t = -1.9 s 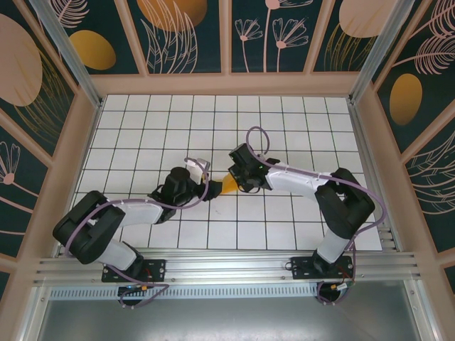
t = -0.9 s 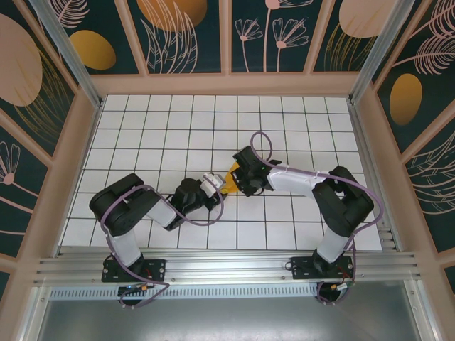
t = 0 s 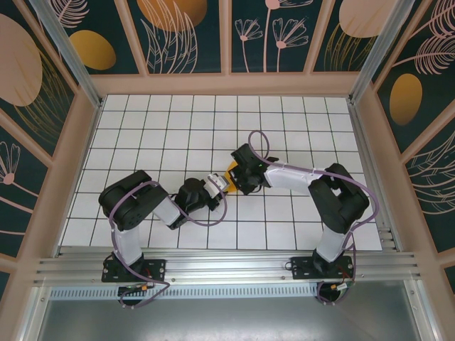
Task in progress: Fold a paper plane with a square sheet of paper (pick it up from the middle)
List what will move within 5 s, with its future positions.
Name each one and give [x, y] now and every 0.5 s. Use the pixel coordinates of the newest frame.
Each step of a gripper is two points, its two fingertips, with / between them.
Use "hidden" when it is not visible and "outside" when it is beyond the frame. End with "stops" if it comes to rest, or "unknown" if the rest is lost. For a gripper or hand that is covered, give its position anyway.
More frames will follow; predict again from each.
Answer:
robot's right gripper: [235, 182]/[235, 182] [235, 164]/[246, 175] [243, 174]/[247, 177] [236, 177]/[239, 179] [233, 179]/[239, 183] [232, 179]/[238, 184] [231, 179]/[238, 183] [238, 171]/[244, 176] [238, 175]/[244, 179] [236, 179]/[245, 184] [235, 180]/[244, 185]

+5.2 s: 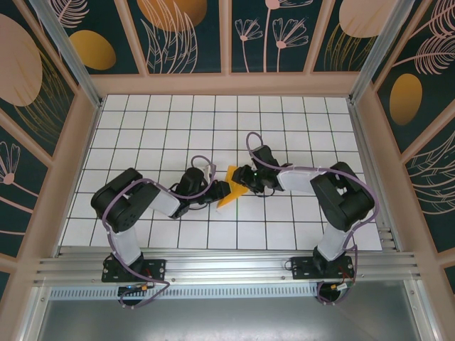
robot's left gripper: [229, 190]/[232, 189] [223, 190]/[227, 189] [223, 193]/[225, 193] [220, 196]/[224, 195] [221, 193]/[226, 193] [224, 191]/[226, 191] [224, 191]/[224, 191] [224, 191]/[224, 191] [218, 190]/[222, 188] [220, 187]/[223, 187] [226, 187]/[227, 186]

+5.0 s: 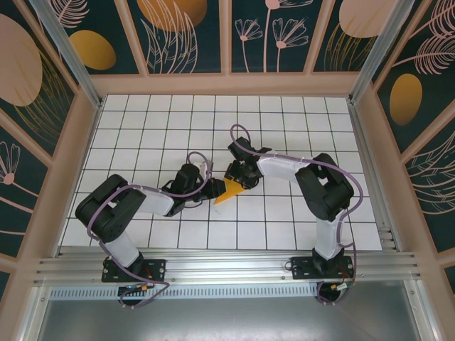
robot's right gripper: [231, 178]/[243, 184] [231, 178]/[243, 184] [231, 178]/[243, 184] [230, 177]/[242, 182] [229, 162]/[232, 163] [229, 183]/[229, 183] [230, 187]/[230, 187] [230, 185]/[230, 185] [234, 181]/[234, 181] [239, 171]/[239, 171] [254, 155]/[254, 155]

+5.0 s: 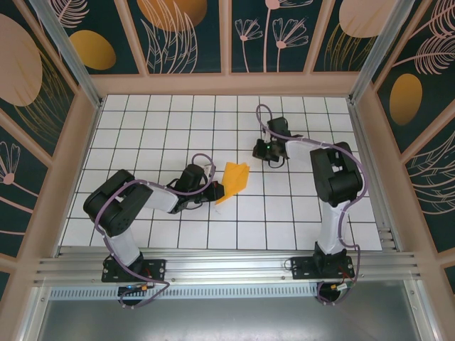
robot's left gripper: [224, 192]/[224, 192] [224, 191]/[224, 191] [224, 191]/[225, 191] [223, 191]/[224, 191] [223, 195]/[225, 195] [221, 195]/[222, 195] [219, 197]/[219, 197] [216, 200]/[216, 200] [216, 198]/[217, 198] [218, 191]/[218, 191] [216, 197]/[217, 197]
robot's right gripper: [255, 154]/[255, 154] [239, 167]/[240, 167] [231, 181]/[231, 181] [230, 181]/[230, 181] [229, 180]/[230, 180] stops

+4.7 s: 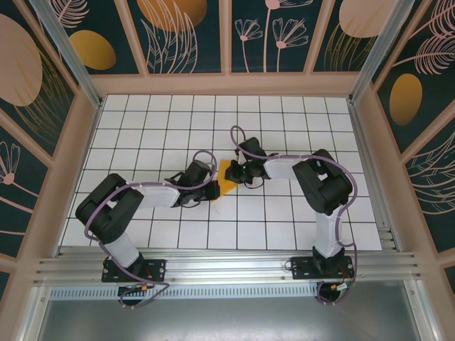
orange folded paper plane: [227, 178] [227, 178] [227, 178] [227, 178] [227, 178] [229, 177] [230, 177] [230, 177] [229, 177] [228, 174] [226, 168]
robot's left gripper: [218, 192]/[218, 192] [215, 203]/[215, 203] [220, 187]/[220, 187] [224, 185]/[224, 185] [221, 192]/[221, 192] [213, 204]/[214, 204] [202, 183]/[216, 179] [197, 179]/[214, 173] stops
robot's right gripper: [227, 179]/[227, 179] [227, 179]/[227, 179] [227, 178]/[227, 178] [227, 178]/[227, 178] [227, 179]/[227, 179] [227, 178]/[227, 178] [233, 162]/[244, 166] [235, 167]/[243, 171] [232, 168]/[239, 171] [229, 166]/[231, 168] [229, 165]/[229, 165]

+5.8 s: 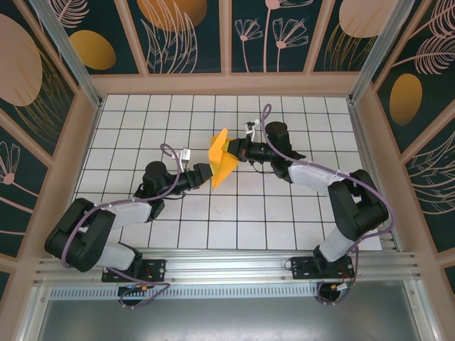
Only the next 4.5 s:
orange folded paper plane: [222, 158] [219, 157] [211, 153] hidden [192, 168] [193, 168] [193, 169] [191, 171] [191, 172] [200, 178]
robot's left gripper: [212, 174]/[217, 169] [214, 166]/[215, 164] [211, 166]/[212, 166] [186, 163]/[188, 162] [186, 172]/[188, 172] [191, 174]/[202, 178] [185, 158]/[209, 157] [153, 180]/[170, 166] [154, 184]/[169, 170] [160, 185]/[175, 171]
robot's right gripper: [223, 148]/[223, 148] [222, 149]/[222, 149] [232, 145]/[240, 150] [254, 151]/[266, 158] [263, 155]/[275, 163] [268, 156]/[280, 164] [245, 160]/[258, 165] [189, 170]/[193, 170] [188, 174]/[191, 174] [197, 177]/[200, 177]

